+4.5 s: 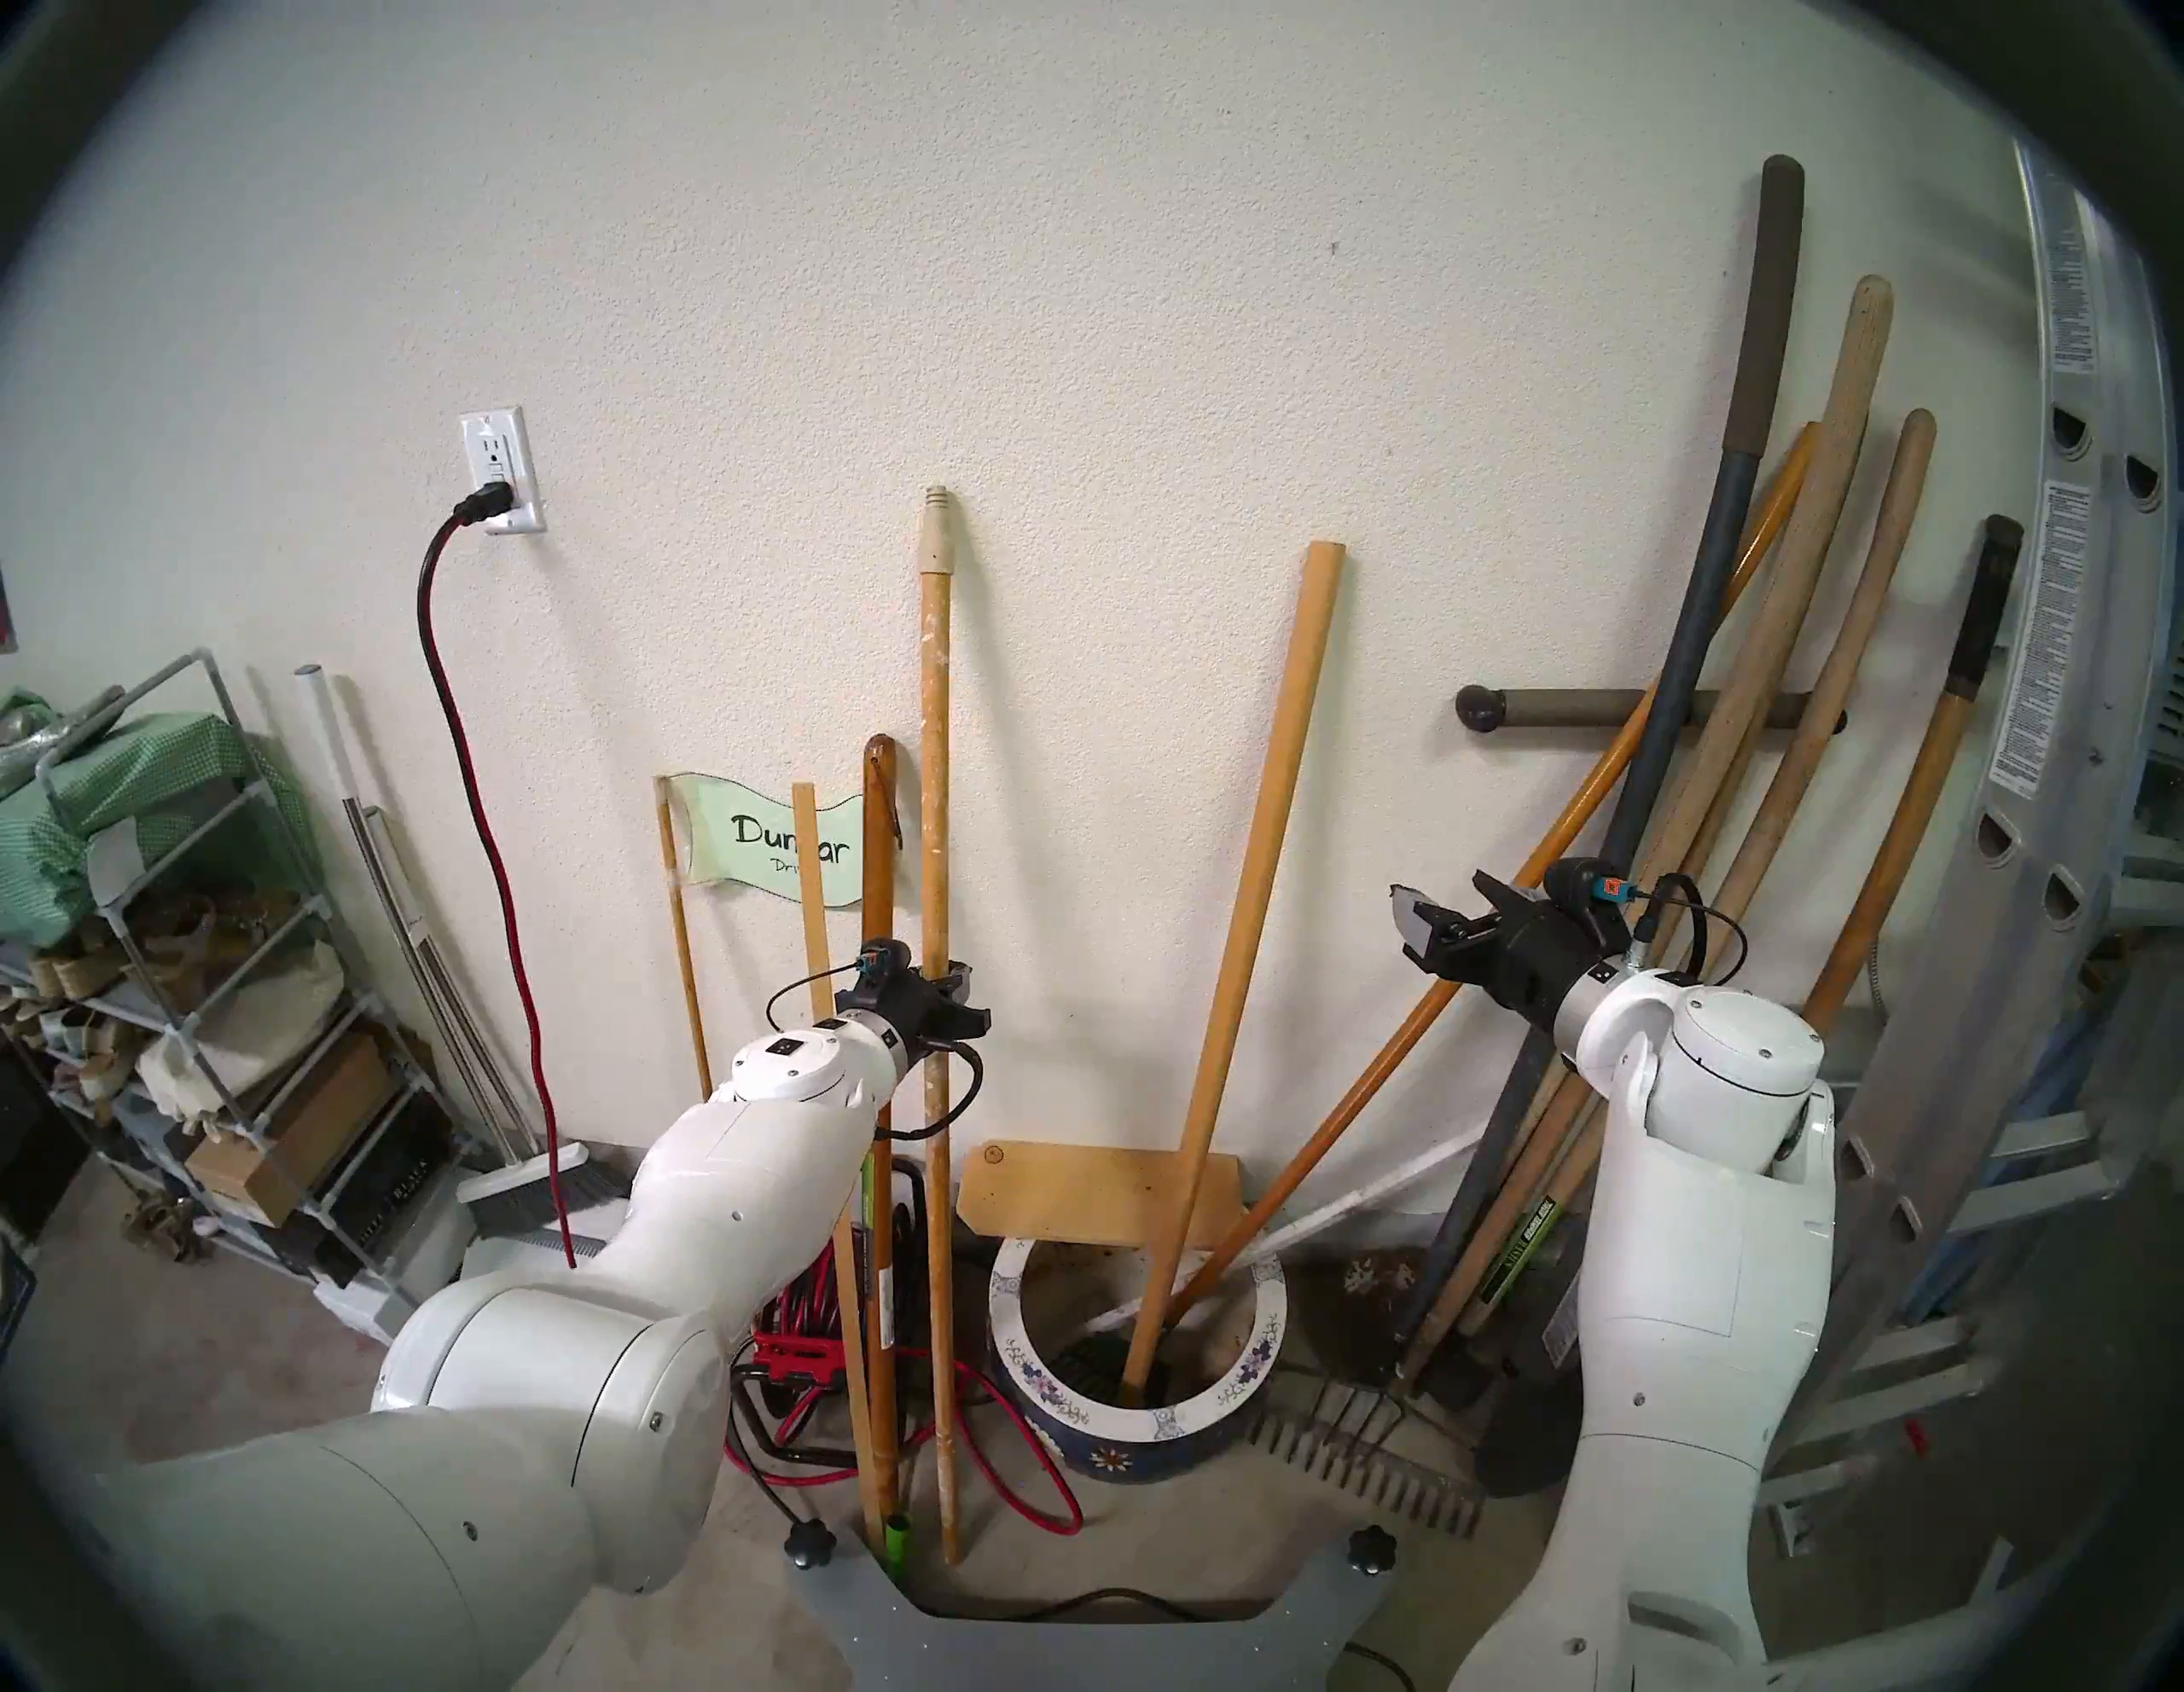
wooden stick with threaded tip: (935, 1020) (939, 969) (942, 902) (958, 774) (1003, 635) (1027, 564) (1026, 612) (1020, 645) (1023, 630) (1036, 615) (1047, 611)
robot's left gripper: (949, 958)/(967, 959) (964, 940)/(981, 942) (962, 874)/(980, 878) (984, 742)/(1004, 746) (1021, 594)/(1042, 600) (1074, 500)/(1095, 503) (1058, 540)/(1080, 539) (1054, 587)/(1078, 587) (1057, 568)/(1081, 570) (1063, 570)/(1088, 573) (1076, 577)/(1100, 582)

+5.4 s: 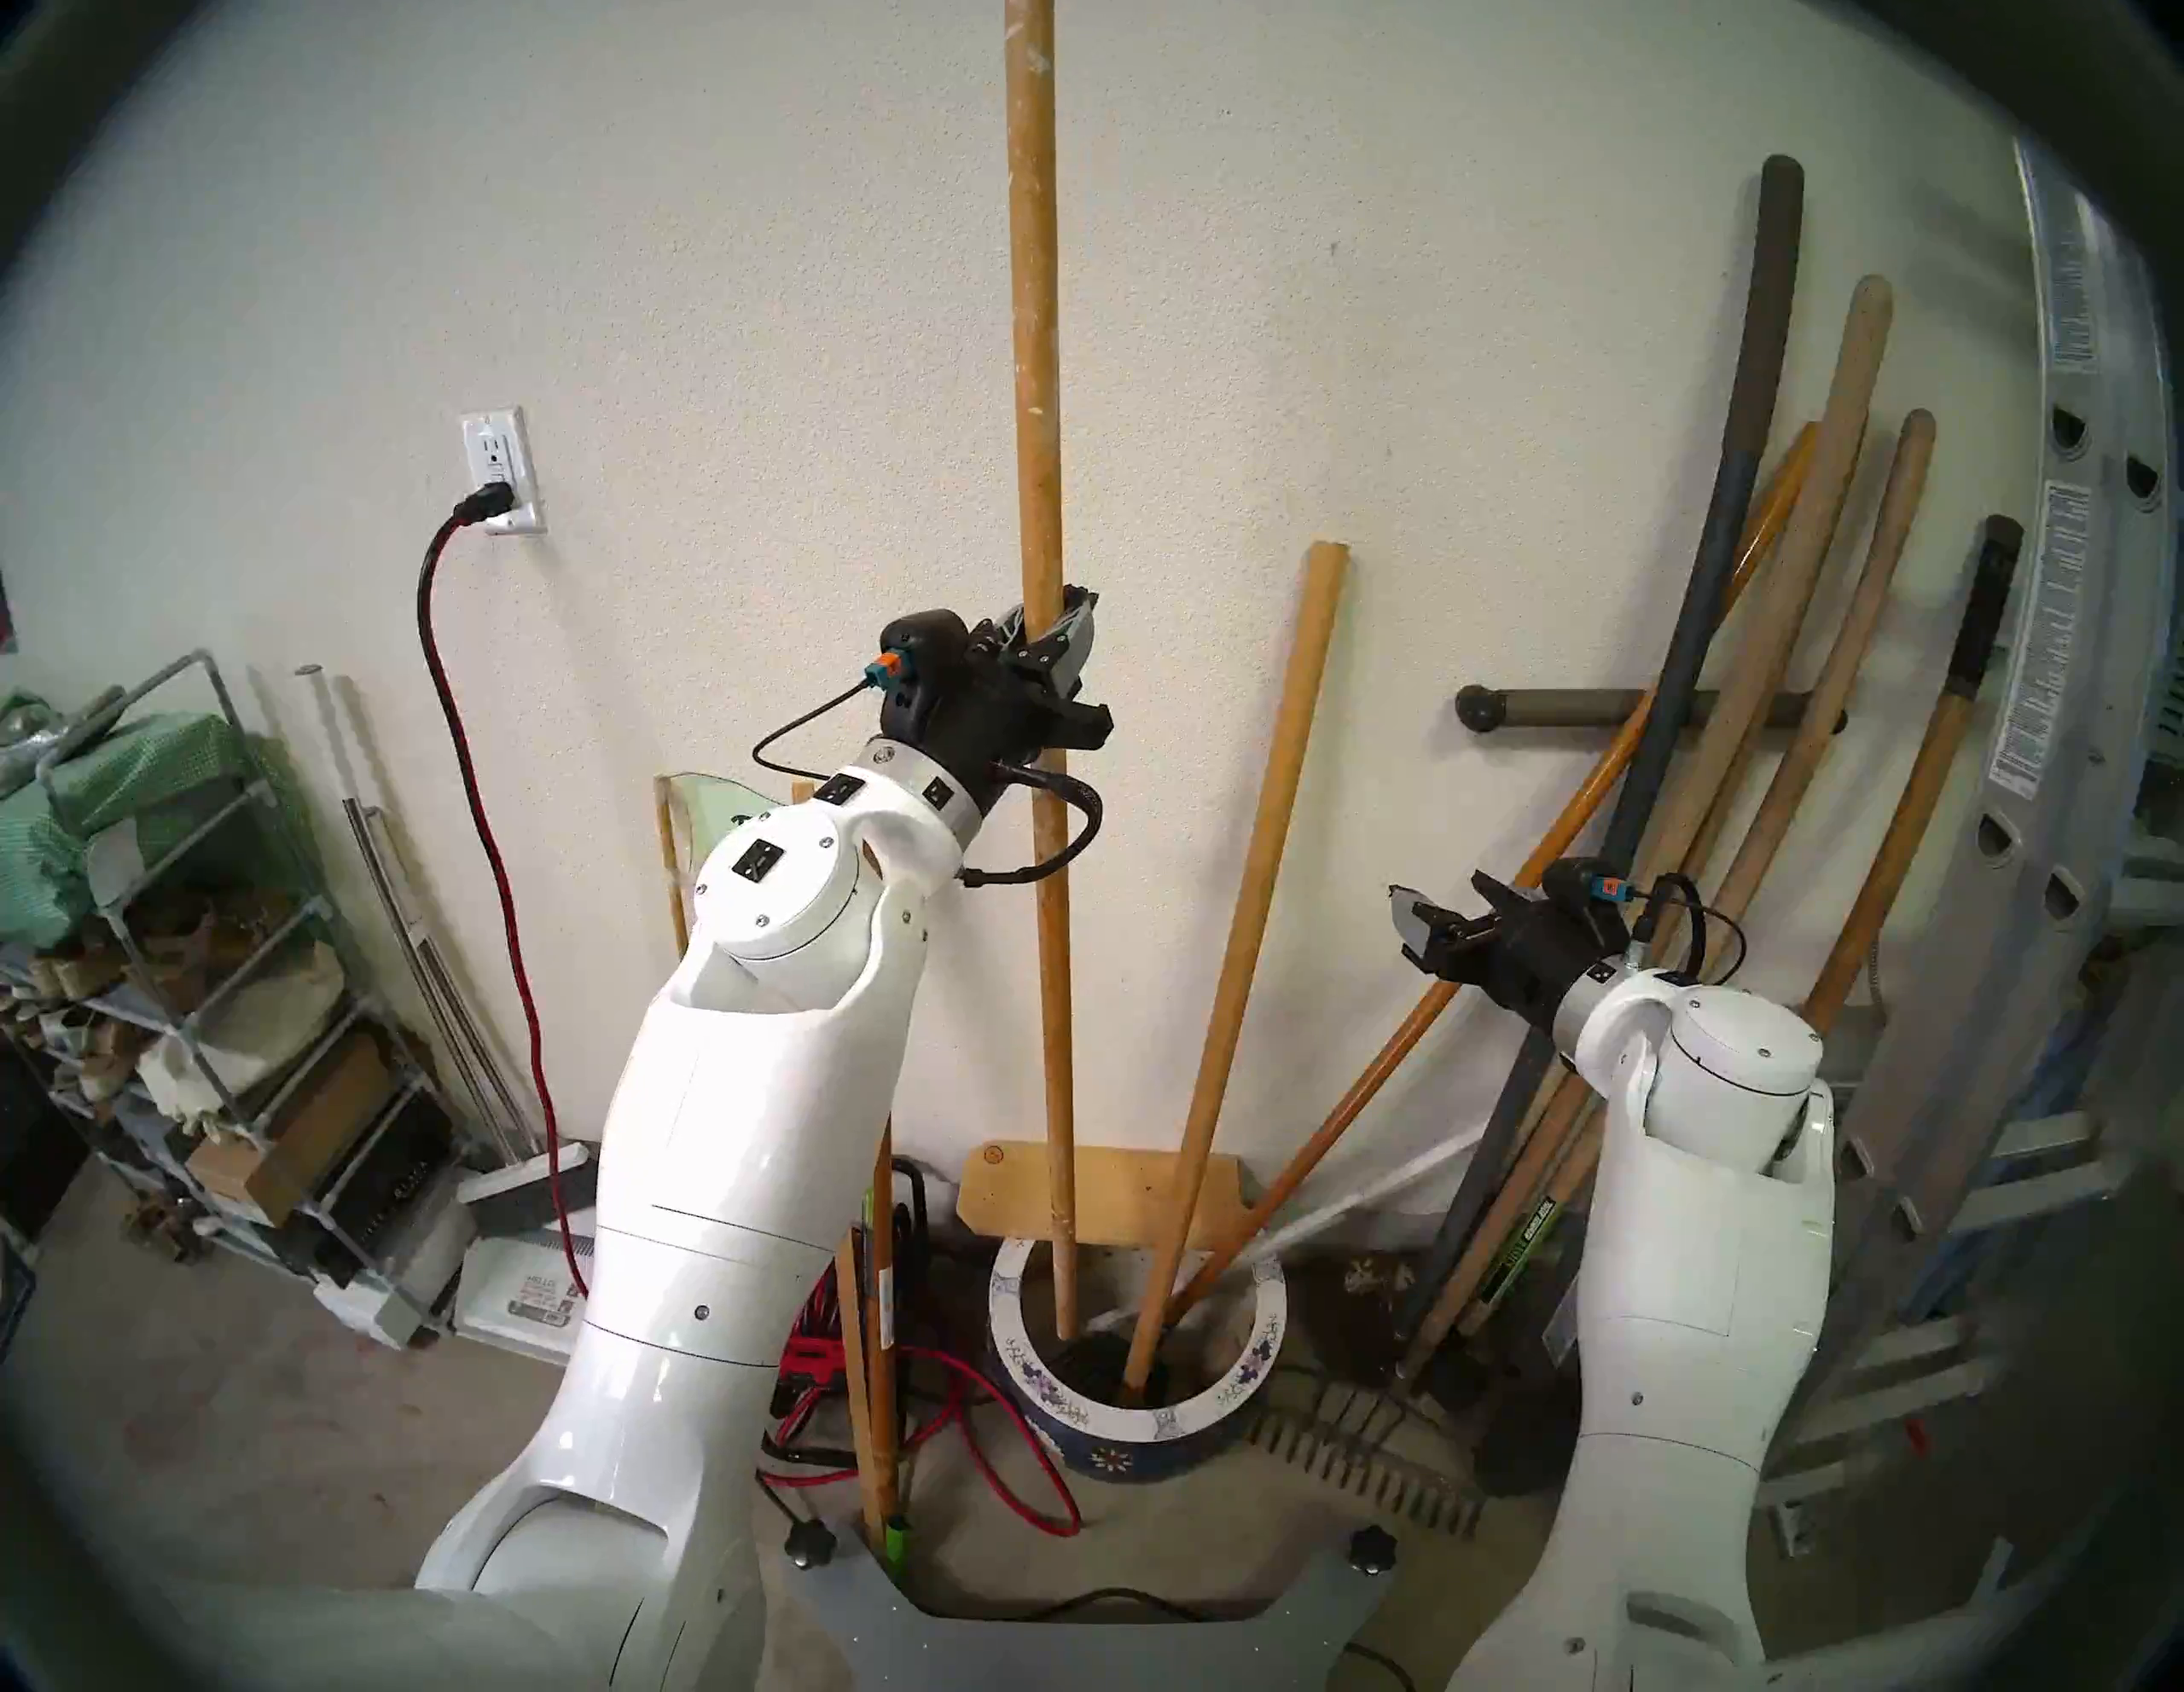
wooden stick with threaded tip: (1044, 611) (1056, 611) (1050, 669) (1037, 749) (1056, 802) (1072, 836) (1081, 857) (1091, 869) (1101, 882) stops
robot's left gripper: (1072, 579)/(1095, 583) (1081, 599)/(1104, 604) (1084, 678)/(1106, 683) (1045, 764)/(1065, 765) (1084, 815)/(1103, 819) (1096, 861)/(1113, 866) (1087, 879)/(1102, 882) (1108, 895)/(1123, 899) (1118, 890)/(1134, 894) (1114, 887)/(1130, 890) (1099, 877)/(1149, 888)

